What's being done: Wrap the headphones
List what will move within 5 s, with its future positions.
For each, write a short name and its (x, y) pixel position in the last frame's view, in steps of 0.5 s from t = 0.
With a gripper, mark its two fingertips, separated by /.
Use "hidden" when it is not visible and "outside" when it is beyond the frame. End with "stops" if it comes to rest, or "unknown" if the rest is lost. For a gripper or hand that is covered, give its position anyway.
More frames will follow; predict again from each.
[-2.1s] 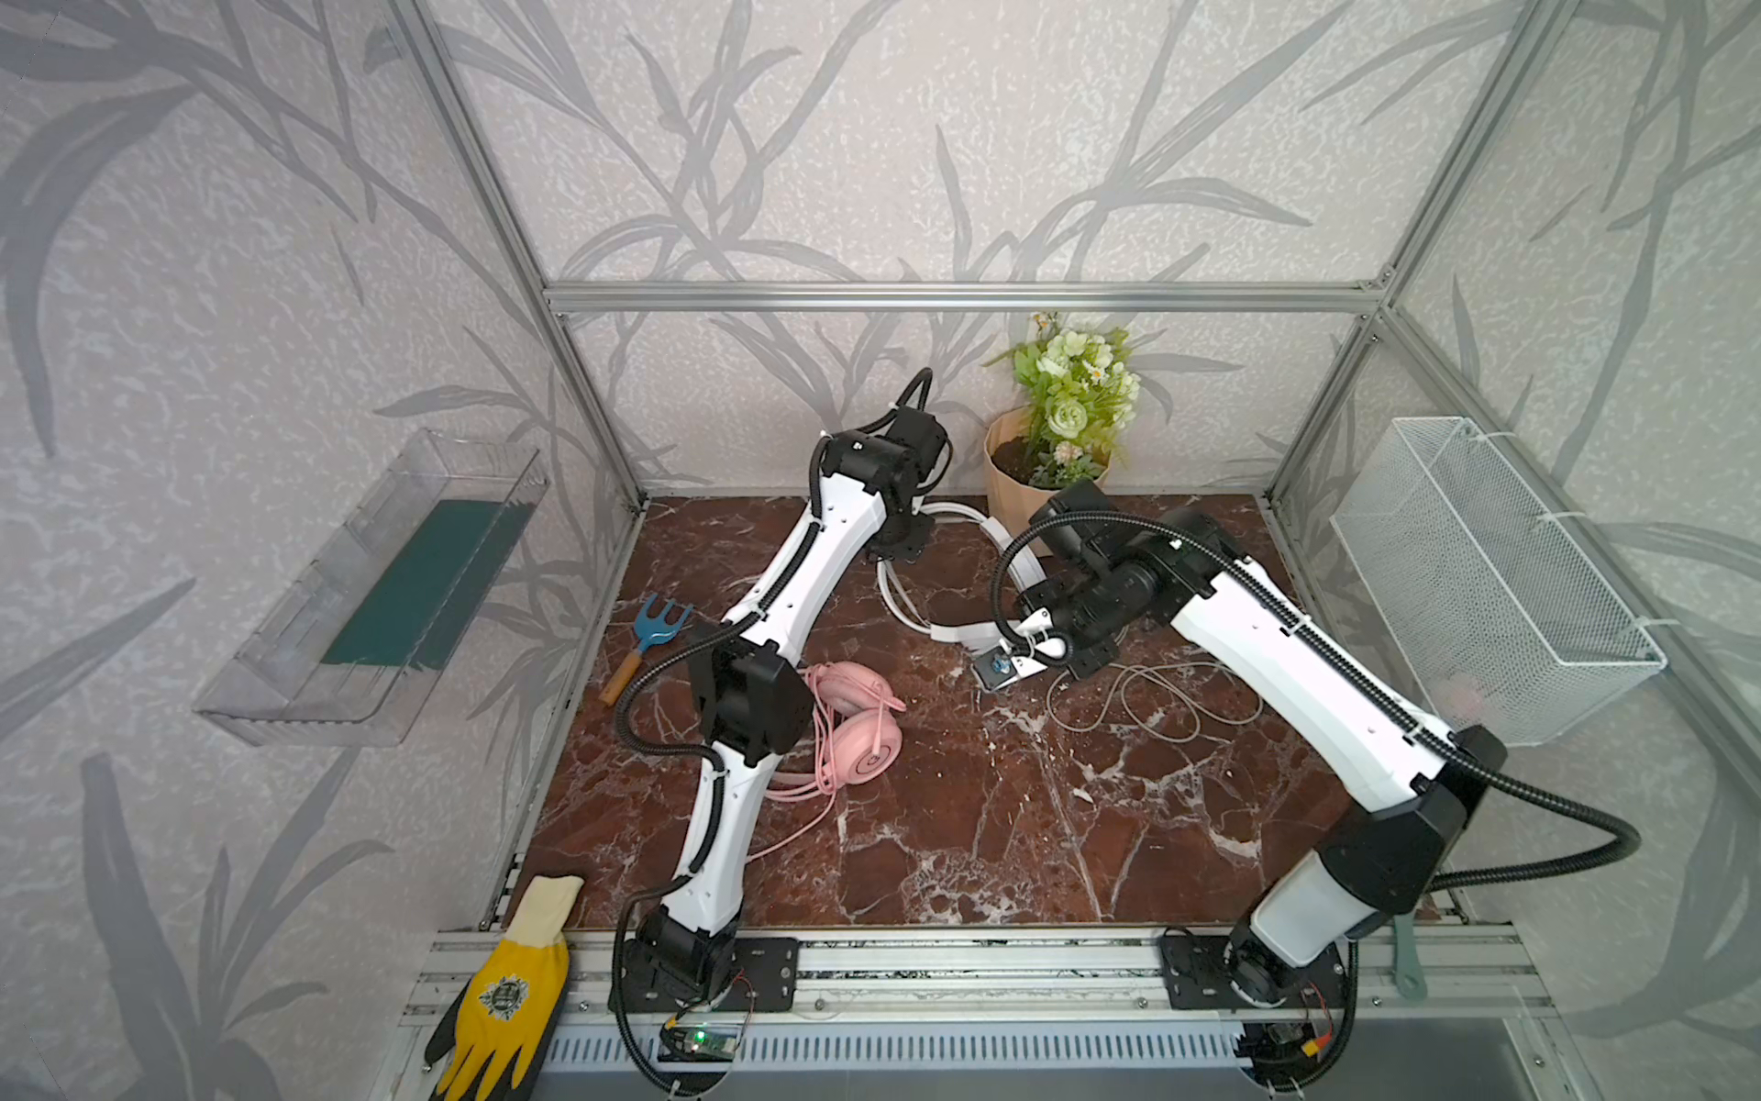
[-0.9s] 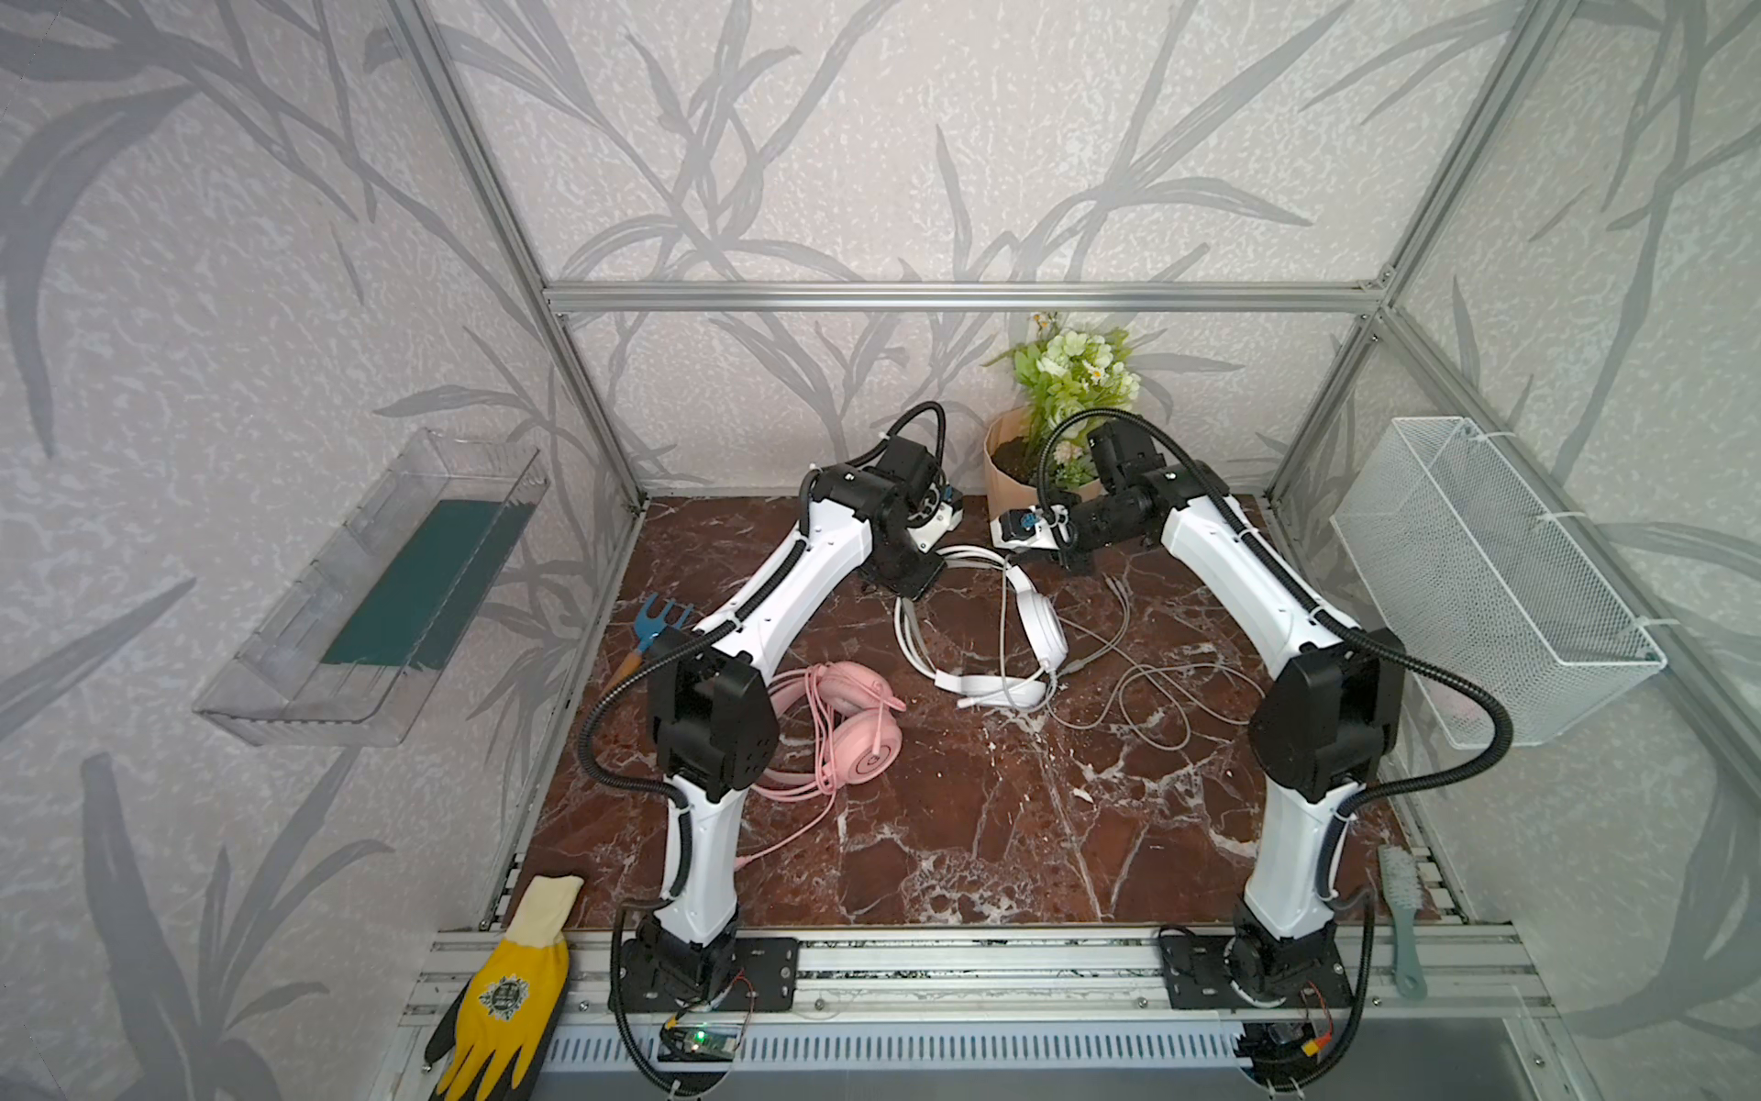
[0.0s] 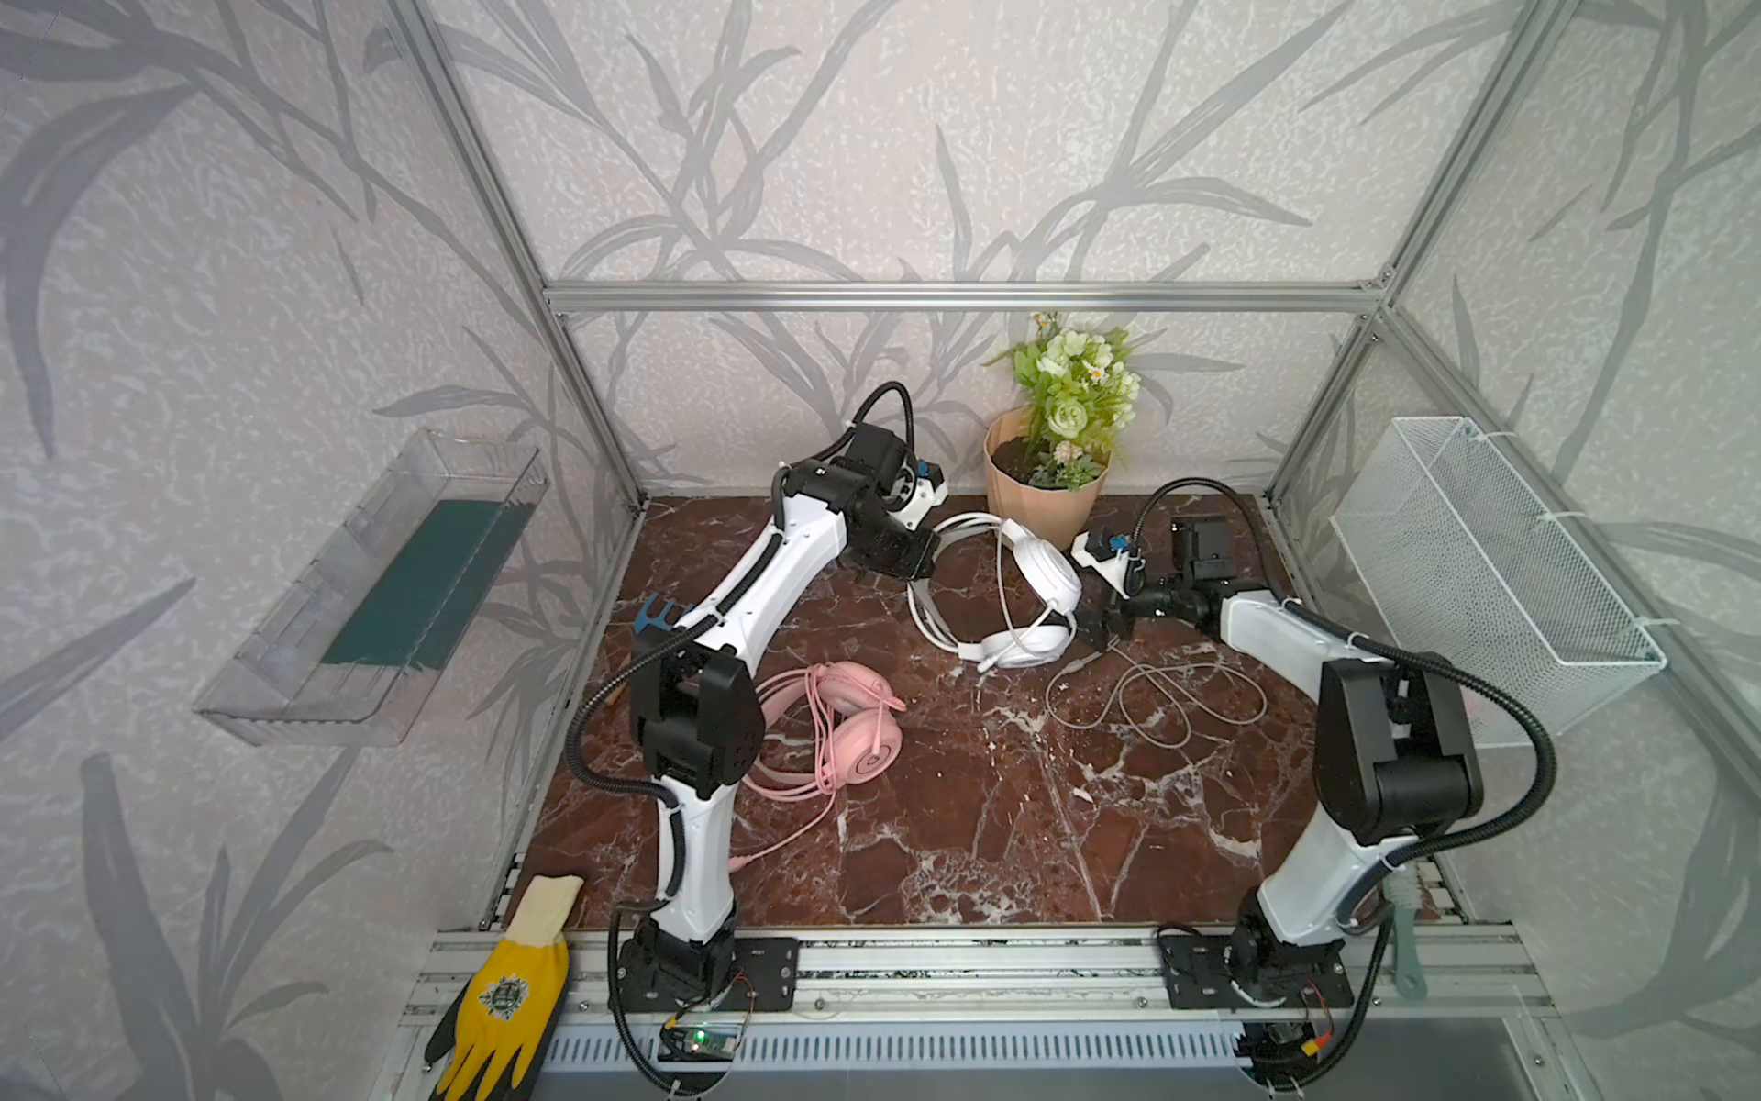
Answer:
white headphones with cable: (999, 592) (1004, 574) (1014, 552) (1015, 535) (999, 525) (984, 522) (964, 518) (955, 513) (947, 499) (941, 476) (947, 474)
robot's left gripper: (929, 569)/(929, 569) (934, 557)/(934, 557) (946, 540)/(946, 540) (947, 522)/(947, 522) (927, 494)/(927, 494) (899, 528)/(899, 528) (870, 516)/(870, 516) (868, 514)/(868, 514) (860, 507)/(861, 507) (852, 478)/(852, 478) (856, 479)/(856, 478)
robot's right gripper: (1047, 621)/(1061, 568) (1056, 618)/(1079, 573) (1046, 598)/(1065, 566) (1038, 598)/(1038, 597) (1012, 645)/(1012, 645) (1000, 678)/(1000, 677) (1007, 719)/(1007, 718) (1013, 723)/(1013, 723) (1024, 731)/(1024, 727) (1013, 749)/(1013, 747) (1013, 753)/(1012, 752)

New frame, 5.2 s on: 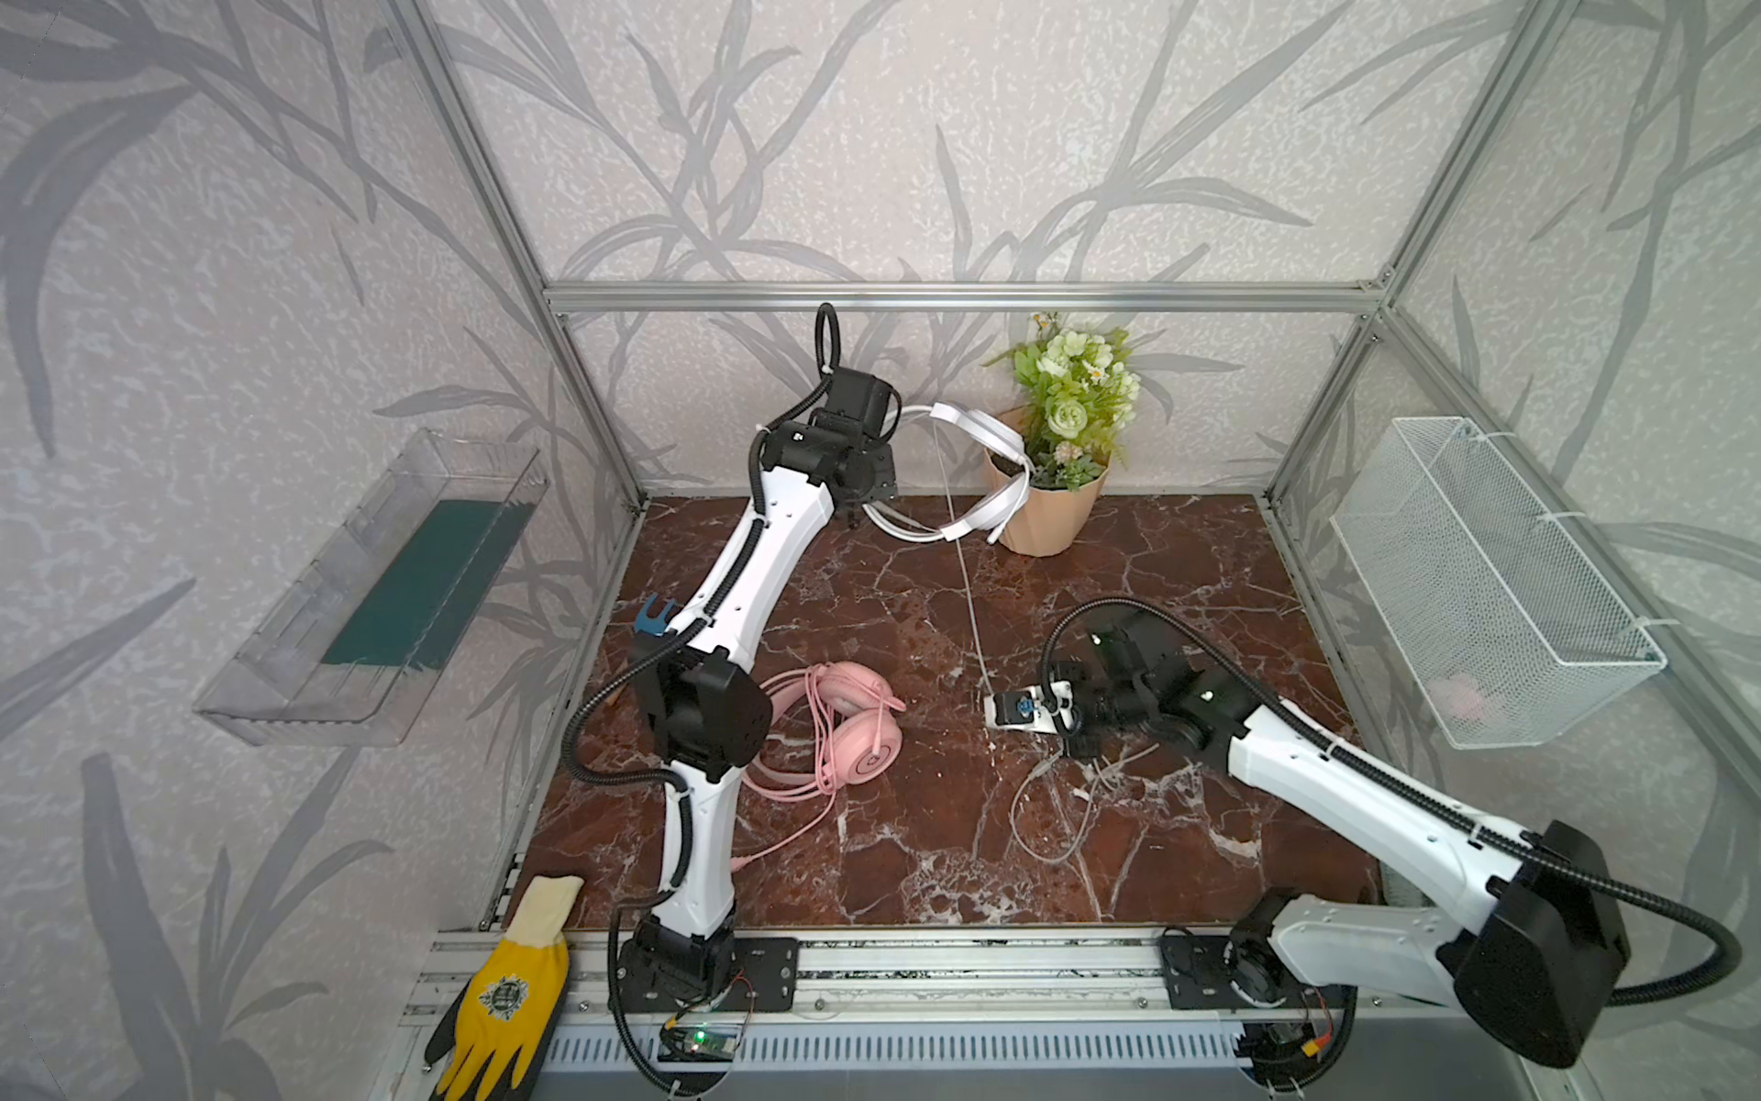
white headphones with cable: (949, 473) (968, 533) (974, 592) (981, 625) (990, 617) (995, 602) (999, 580) (1005, 560) (1011, 544) (998, 513) (987, 502)
robot's left gripper: (863, 481)/(863, 481) (894, 514)/(894, 514) (899, 555)/(899, 555) (923, 580)/(923, 580) (931, 578)/(931, 579) (932, 566)/(932, 566) (934, 558)/(935, 558) (940, 533)/(940, 533) (942, 525)/(942, 525) (929, 507)/(929, 507) (904, 489)/(904, 489)
robot's right gripper: (1005, 721)/(1005, 720) (1012, 650)/(1011, 649) (1031, 619)/(1030, 617) (1040, 570)/(1040, 569) (1027, 579)/(1028, 547) (1041, 602)/(1058, 551) (1055, 615)/(1089, 576) (1033, 635)/(1068, 607) (1009, 634)/(1036, 626) (1008, 638)/(1009, 638) (975, 684)/(975, 684)

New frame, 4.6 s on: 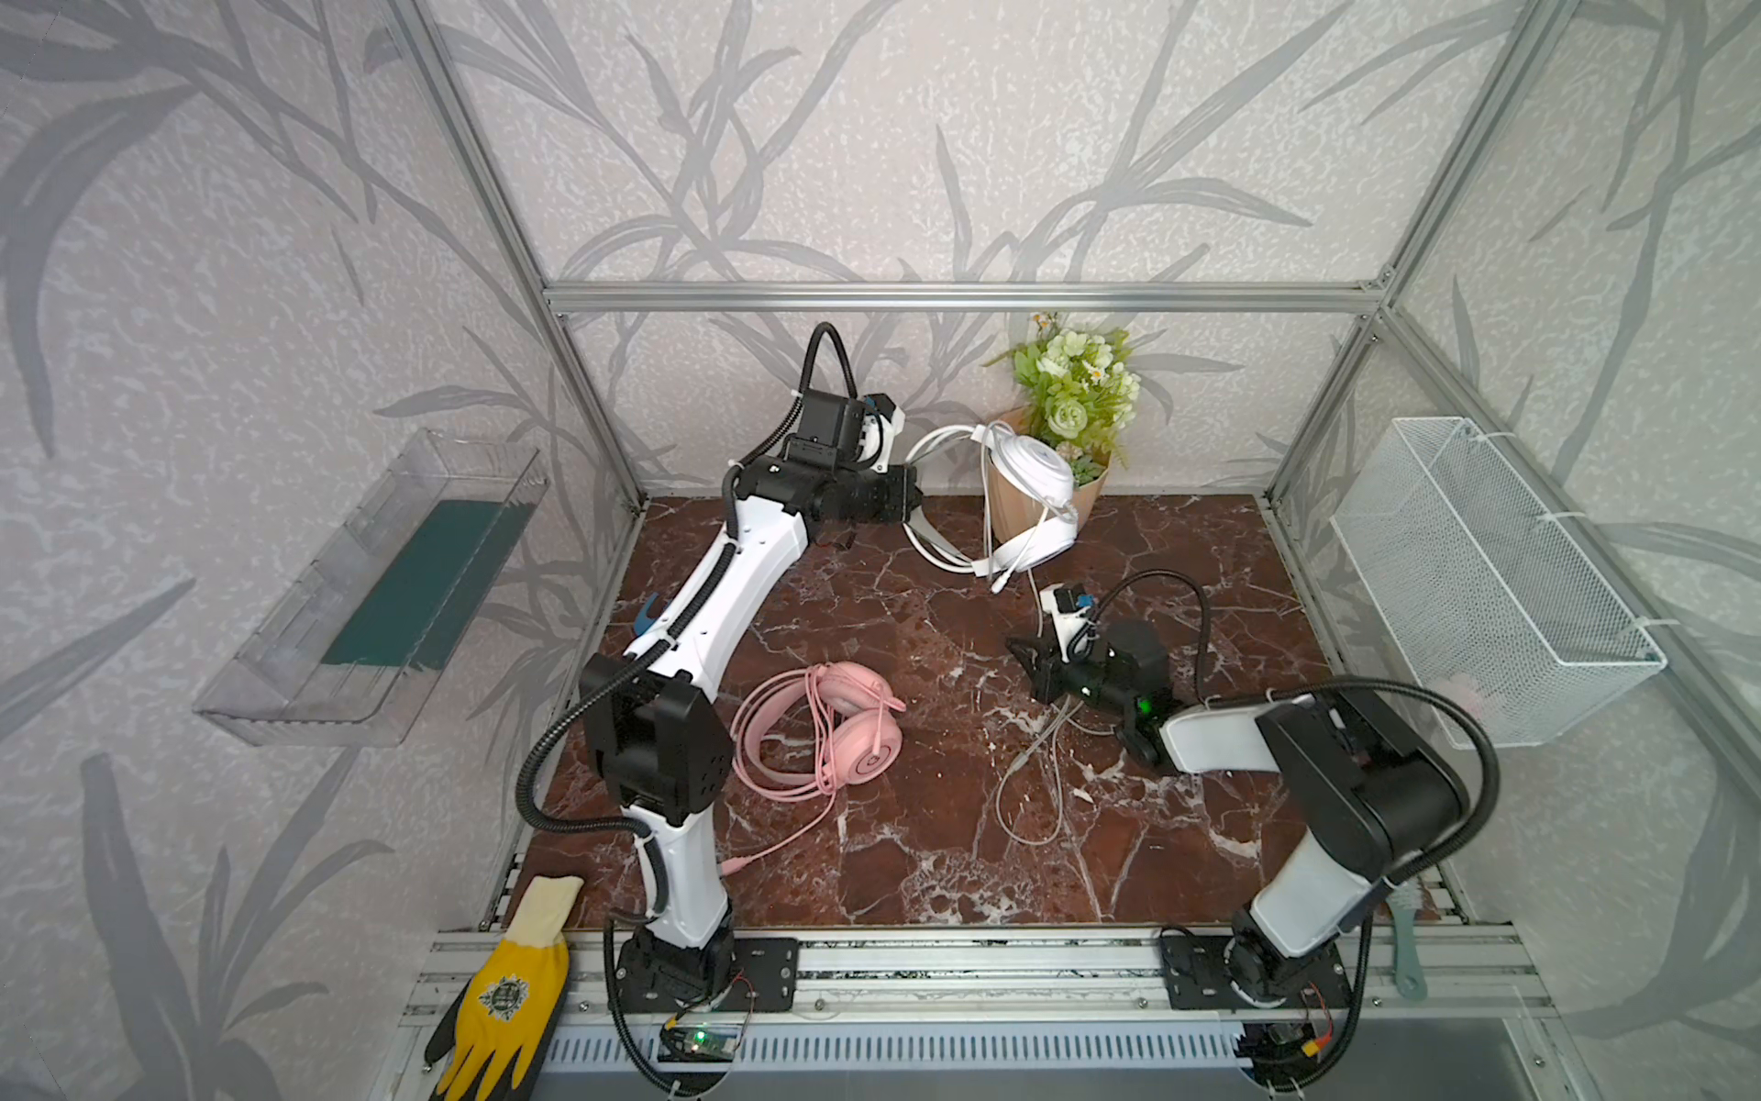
white headphones with cable: (993, 504) (985, 501) (972, 503) (963, 509) (956, 518) (966, 559) (972, 592) (985, 622) (995, 622) (996, 607) (1004, 600)
robot's left gripper: (919, 497)/(919, 497) (900, 496)/(900, 496) (885, 488)/(885, 488) (878, 486)/(878, 486) (873, 507)/(873, 507) (892, 534)/(892, 534) (913, 562)/(913, 562) (928, 585)/(928, 585) (936, 580)/(937, 581) stops
robot's right gripper: (1007, 642)/(1007, 642) (975, 696)/(975, 695) (962, 728)/(965, 721) (952, 731)/(953, 729) (965, 702)/(965, 700) (1011, 671)/(1011, 669) (1042, 622)/(1041, 621) (1040, 556)/(1039, 554) (1023, 578)/(1024, 545) (1060, 582)/(1073, 542) (1061, 610)/(1076, 568)

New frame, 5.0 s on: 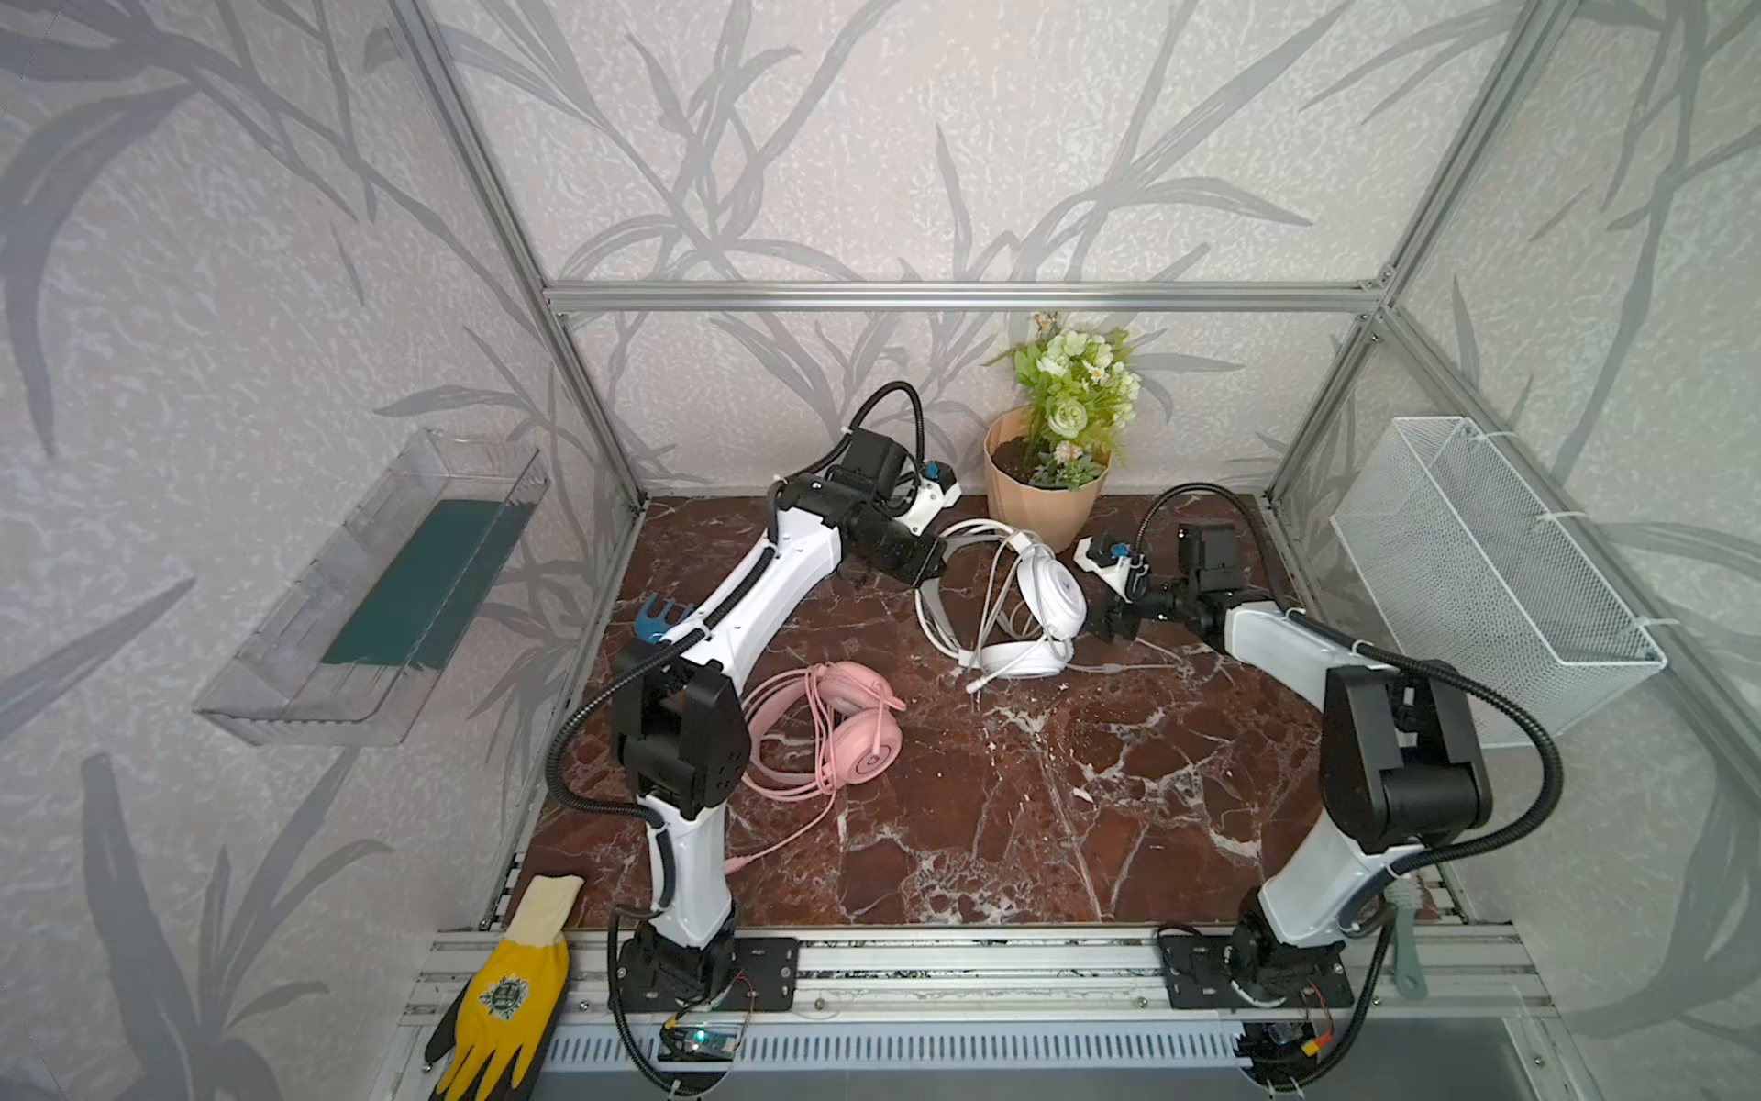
white headphones with cable: (1004, 600) (1011, 594) (1003, 550) (992, 513) (988, 539) (984, 566) (987, 599) (989, 611) (988, 604) (990, 617) (993, 632)
robot's left gripper: (943, 568)/(943, 568) (948, 566)/(948, 566) (930, 534)/(930, 535) (915, 504)/(915, 504) (906, 510)/(906, 510) (917, 536)/(917, 536) (927, 562)/(927, 562) (934, 572)/(934, 572) (930, 557)/(930, 557) (929, 566)/(929, 566) (939, 588)/(939, 588)
robot's right gripper: (1058, 611)/(1073, 569) (1056, 605)/(1056, 605) (1059, 631)/(1059, 630) (1030, 681)/(1030, 681) (1017, 698)/(1017, 697) (1018, 656)/(1018, 655) (1019, 606)/(1019, 606) (1015, 598)/(1015, 597) (984, 632)/(984, 631) (974, 600)/(974, 599) (1010, 577)/(1010, 576)

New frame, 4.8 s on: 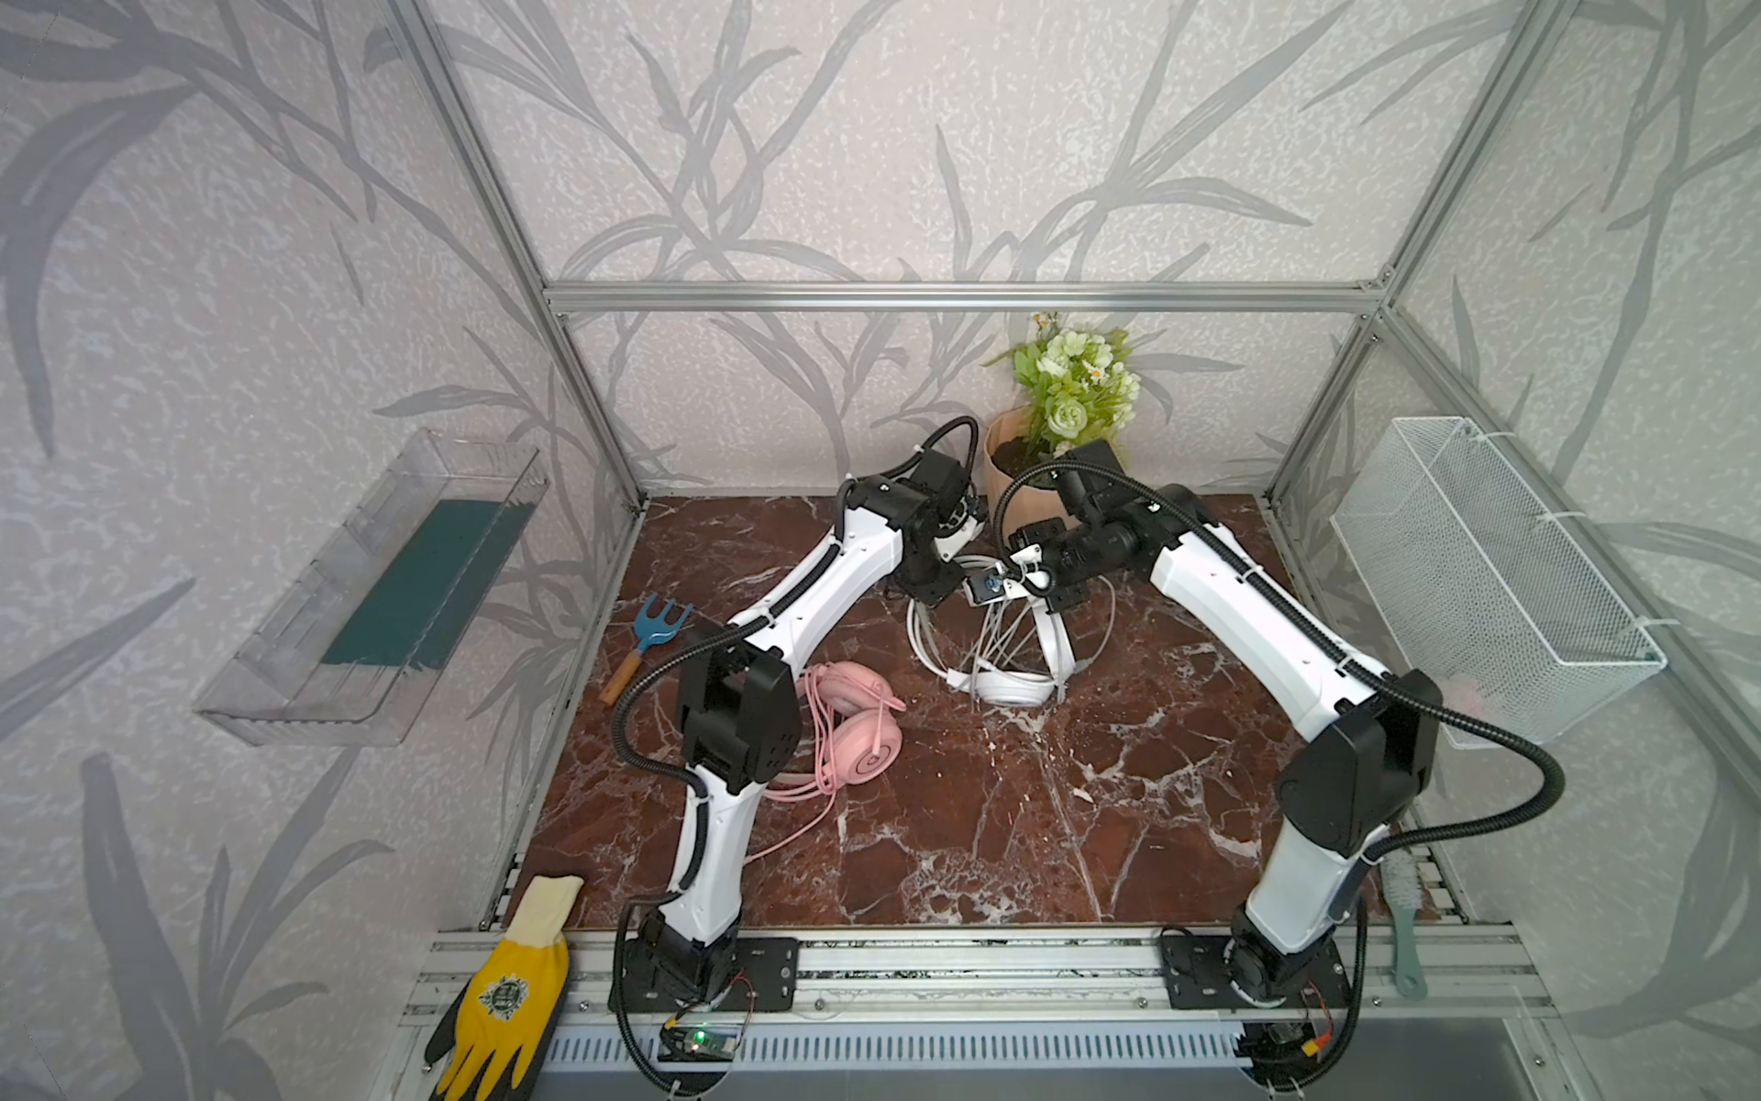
white headphones with cable: (991, 630) (997, 634) (1004, 639) (1004, 628) (1014, 601) (1019, 585) (1024, 570) (1028, 558) (1022, 541) (1008, 534) (998, 544)
robot's left gripper: (934, 589)/(934, 589) (941, 590)/(941, 590) (947, 592)/(948, 592) (946, 588)/(946, 588) (951, 570)/(951, 570) (955, 553)/(956, 553) (958, 540)/(958, 540) (959, 537)/(959, 537) (952, 521)/(952, 521) (932, 518)/(932, 518) (913, 543)/(913, 543)
robot's right gripper: (1002, 584)/(1001, 583) (1011, 576)/(1006, 555) (1037, 570)/(1041, 523) (1065, 556)/(1095, 512) (1085, 565)/(1129, 554) (1027, 586)/(1069, 583) (993, 584)/(1033, 588) (971, 579)/(997, 584) (991, 604)/(991, 604) (991, 620)/(991, 620) (1020, 686)/(1021, 686)

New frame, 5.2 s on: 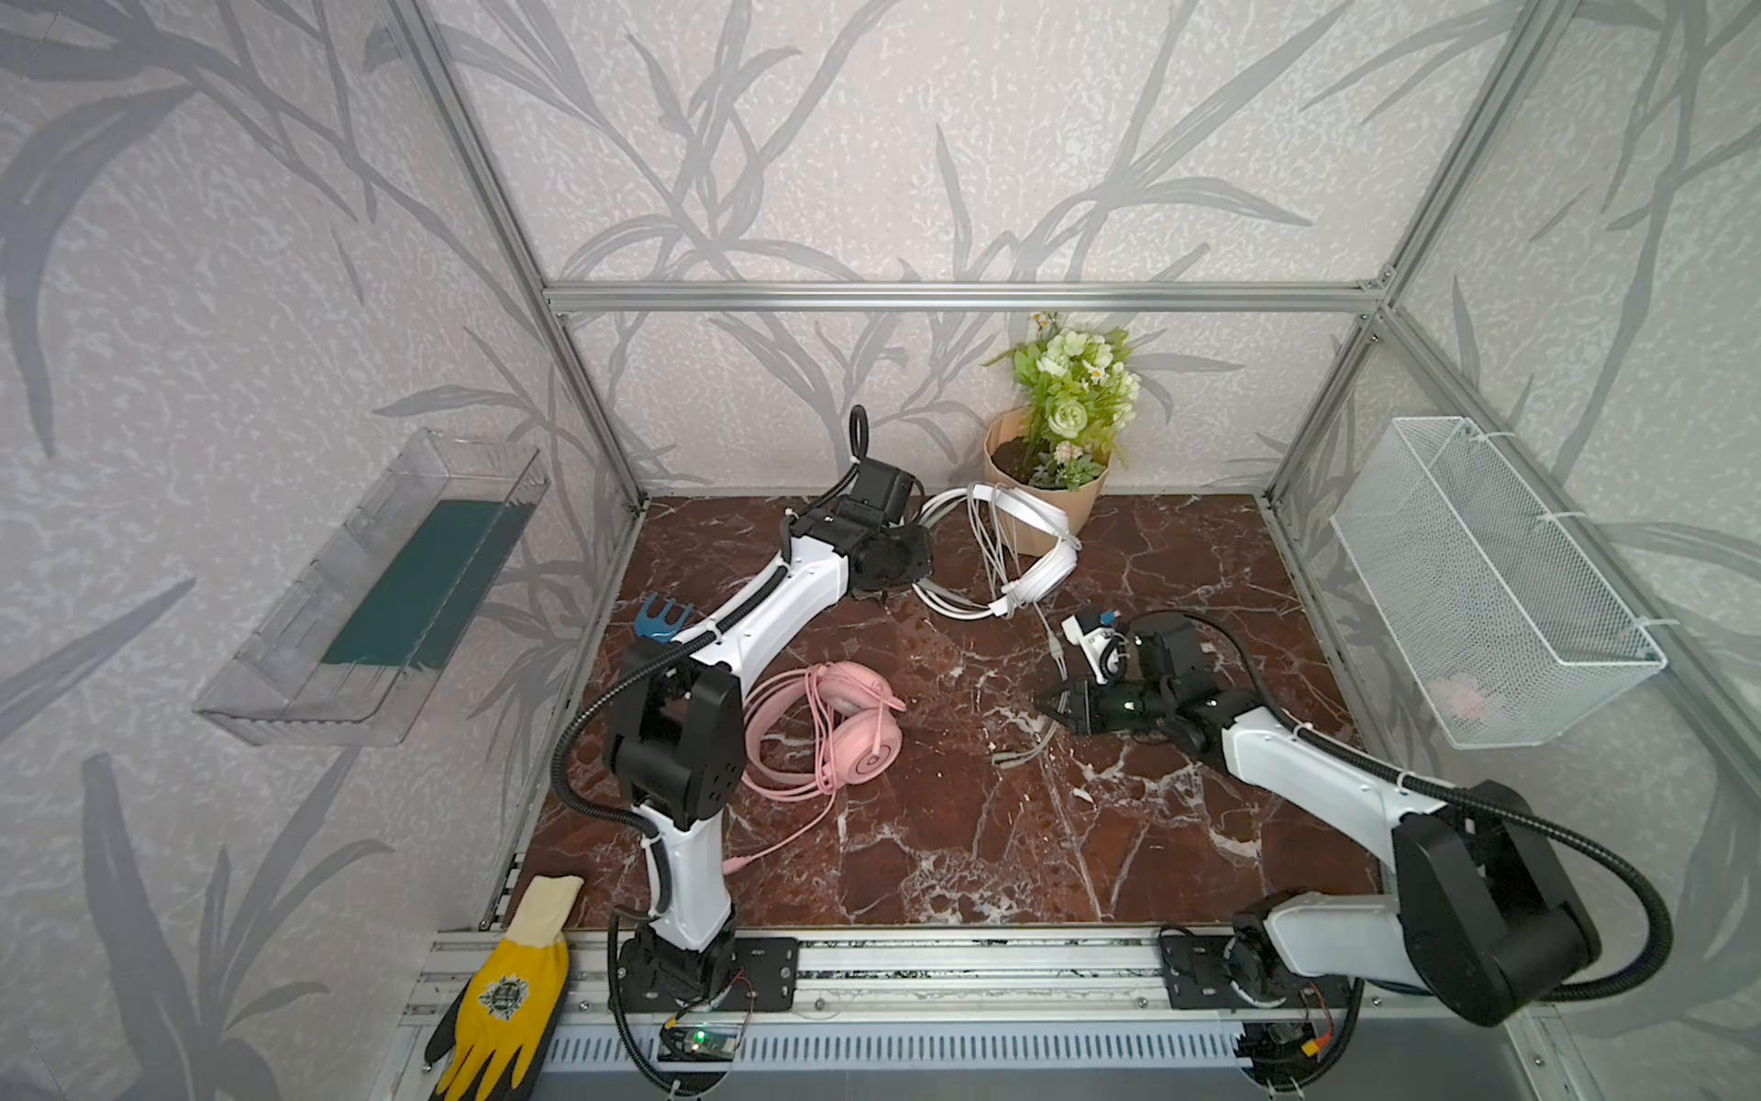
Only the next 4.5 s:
white headphones with cable: (996, 550) (1006, 560) (1017, 587) (1026, 619) (1023, 632) (1019, 640) (1021, 645) (1023, 650) stops
robot's left gripper: (914, 561)/(915, 561) (925, 571)/(925, 571) (937, 577)/(937, 577) (953, 612)/(953, 612) (951, 620)/(951, 620) (949, 630)/(950, 630) (954, 633)/(954, 633) (956, 636)/(956, 636) (956, 646)/(956, 646) (946, 664)/(954, 664)
robot's right gripper: (1034, 703)/(1034, 703) (1055, 709)/(1056, 709) (1077, 719)/(1078, 719) (1103, 692)/(1103, 692) (1079, 664)/(1079, 663) (1050, 648)/(1049, 647) (1028, 669)/(1017, 657) (1062, 675)/(1025, 623) (1090, 664)/(1080, 595) (1074, 645)/(1122, 589)

